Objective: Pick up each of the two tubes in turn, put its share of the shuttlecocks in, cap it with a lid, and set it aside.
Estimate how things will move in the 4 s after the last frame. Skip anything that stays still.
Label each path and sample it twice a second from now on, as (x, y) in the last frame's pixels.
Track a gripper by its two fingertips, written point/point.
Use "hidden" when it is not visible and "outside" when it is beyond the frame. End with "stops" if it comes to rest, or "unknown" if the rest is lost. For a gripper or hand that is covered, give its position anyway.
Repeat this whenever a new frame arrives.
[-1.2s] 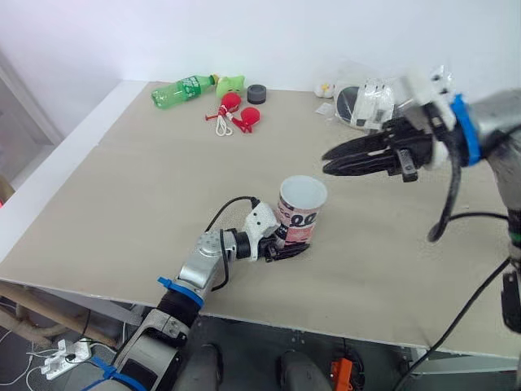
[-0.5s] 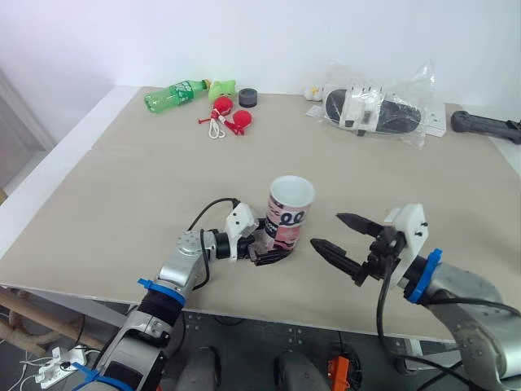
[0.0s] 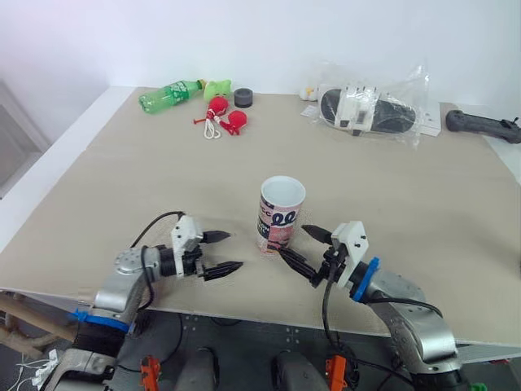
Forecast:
pink shuttlecock tube with white lid: (279, 215) (271, 213) (256, 206) (289, 197) (444, 177) (497, 210) (503, 221) (502, 224) (501, 226)
left gripper: (243, 263)/(231, 235) (235, 270)/(222, 240) (237, 268)/(223, 238) (249, 256)/(234, 227) (300, 214)/(280, 184) (339, 212)/(319, 179) (323, 213)/(302, 183) (263, 222)/(240, 197) (228, 226)/(204, 205)
right gripper: (277, 248)/(301, 226) (256, 244)/(278, 222) (238, 238)/(258, 214) (267, 224)/(289, 209) (401, 196)/(430, 191) (453, 227)/(482, 220) (440, 234)/(475, 227) (376, 234)/(407, 222) (337, 234)/(366, 218)

